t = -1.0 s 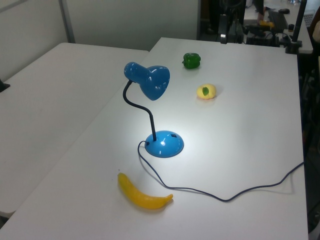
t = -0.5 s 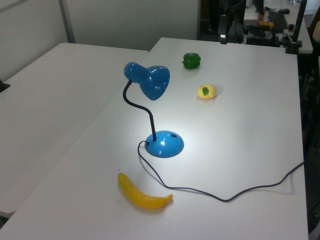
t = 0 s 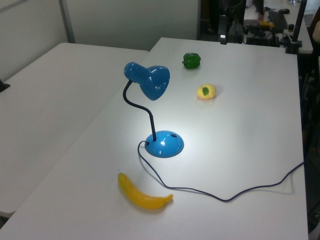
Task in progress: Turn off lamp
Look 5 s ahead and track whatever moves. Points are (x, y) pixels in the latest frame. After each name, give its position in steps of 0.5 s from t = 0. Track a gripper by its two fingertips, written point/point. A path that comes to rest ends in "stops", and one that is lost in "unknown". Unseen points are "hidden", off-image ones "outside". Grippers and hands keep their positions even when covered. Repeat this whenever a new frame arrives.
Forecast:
gripper: (232, 34)/(224, 44) (229, 41)/(227, 44) (228, 44)/(228, 44) (220, 57)/(220, 57) (207, 83)/(207, 83) (195, 108)/(195, 108) (184, 124)/(184, 124) (176, 133)/(176, 133) stops

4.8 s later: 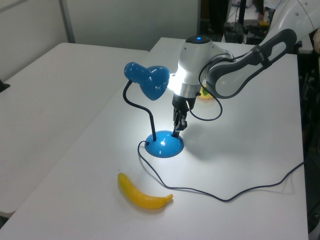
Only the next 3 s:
gripper: (175, 135)/(175, 135) (176, 136)/(176, 136) (191, 138)/(191, 138) (206, 110)/(206, 110) (218, 61)/(218, 61) (235, 36)/(234, 37) (239, 27)/(232, 36)

